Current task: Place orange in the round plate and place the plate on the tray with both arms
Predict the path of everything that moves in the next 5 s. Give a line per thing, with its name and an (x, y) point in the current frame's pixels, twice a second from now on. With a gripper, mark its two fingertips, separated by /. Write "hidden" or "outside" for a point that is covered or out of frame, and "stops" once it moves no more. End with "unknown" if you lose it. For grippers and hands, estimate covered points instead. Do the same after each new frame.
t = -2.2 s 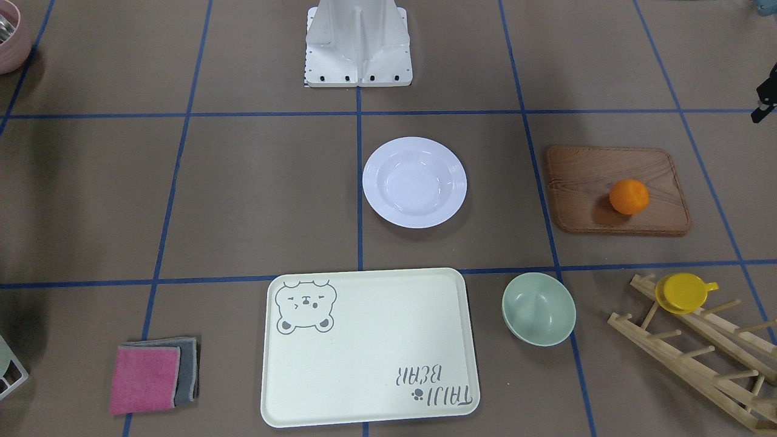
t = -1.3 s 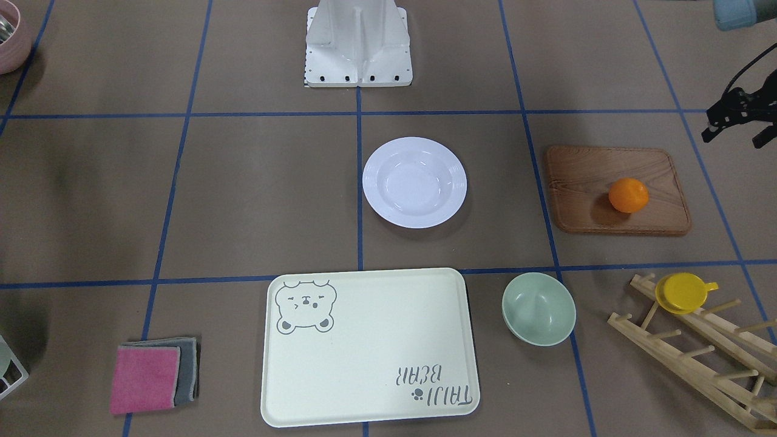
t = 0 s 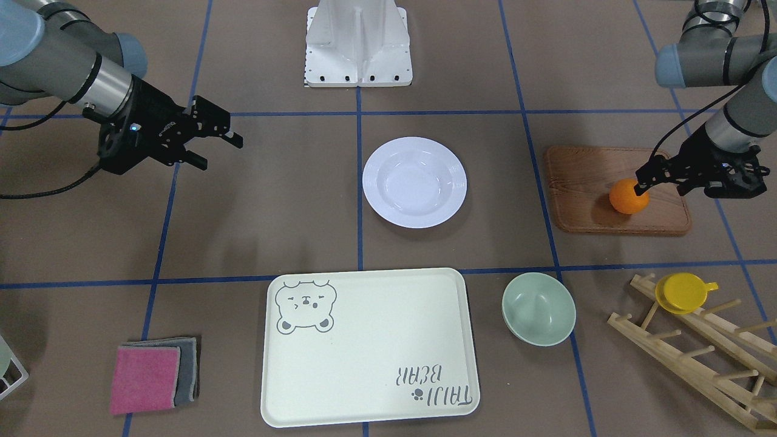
orange: (629, 197) (630, 197) (631, 197) (630, 195) (626, 191) (568, 181) (497, 169) (441, 161) (422, 162) (404, 164) (412, 172)
robot's left gripper: (678, 192)/(638, 192) (662, 197)/(624, 197) (650, 202)/(614, 202) (641, 203)/(607, 204) (636, 200)/(606, 200) (600, 184)/(567, 186) (502, 169)/(467, 174) (460, 164)/(424, 169) (461, 161)/(418, 167) (479, 162)/(435, 166) (487, 164)/(443, 168)
robot's right gripper: (241, 145)/(208, 166) (274, 133)/(243, 156) (286, 132)/(255, 154) (288, 131)/(257, 153) (291, 130)/(261, 152) (328, 124)/(303, 146) (349, 145)/(328, 164) (365, 161)/(342, 178) (380, 170)/(355, 185) (393, 172)/(368, 186) (397, 172)/(376, 183)

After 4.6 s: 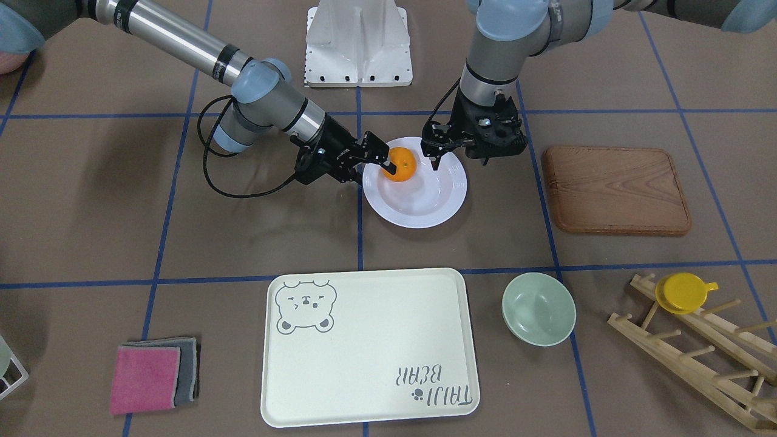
orange: (399, 164) (415, 175) (431, 186) (444, 196) (448, 204) (439, 239) (417, 299) (400, 318) (384, 330) (377, 333) (376, 329)
white round plate: (414, 182) (419, 181) (424, 179) (428, 182) (428, 200) (416, 237) (394, 292) (379, 309) (365, 320) (359, 324) (358, 323)
robot's left gripper: (482, 162)/(437, 166) (489, 164)/(445, 168) (493, 164)/(449, 169) (508, 166)/(463, 168) (569, 178)/(520, 177) (609, 192)/(558, 190) (614, 194)/(562, 192) (615, 195)/(563, 193) (616, 196)/(564, 194) (619, 197)/(567, 195) (622, 197)/(570, 196)
robot's right gripper: (394, 172)/(370, 186) (396, 172)/(381, 182) (393, 173)/(389, 176) (395, 170)/(394, 171) (393, 177)/(392, 178) (370, 215)/(370, 216) (361, 256)/(360, 256) (341, 281)/(340, 281) (336, 287)/(331, 286) (342, 277)/(318, 277) (335, 265)/(300, 266)

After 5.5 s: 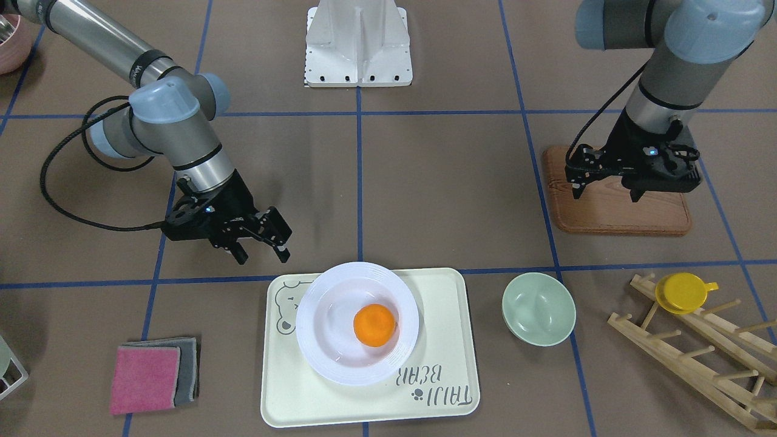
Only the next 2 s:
robot's left gripper: (631, 198)/(578, 194) (680, 196)/(626, 187) (744, 174)/(691, 164) (775, 159)/(726, 152) outside/(733, 155)
robot's right gripper: (287, 260)/(248, 262) (213, 222)/(160, 227) (95, 199)/(32, 206) outside outside

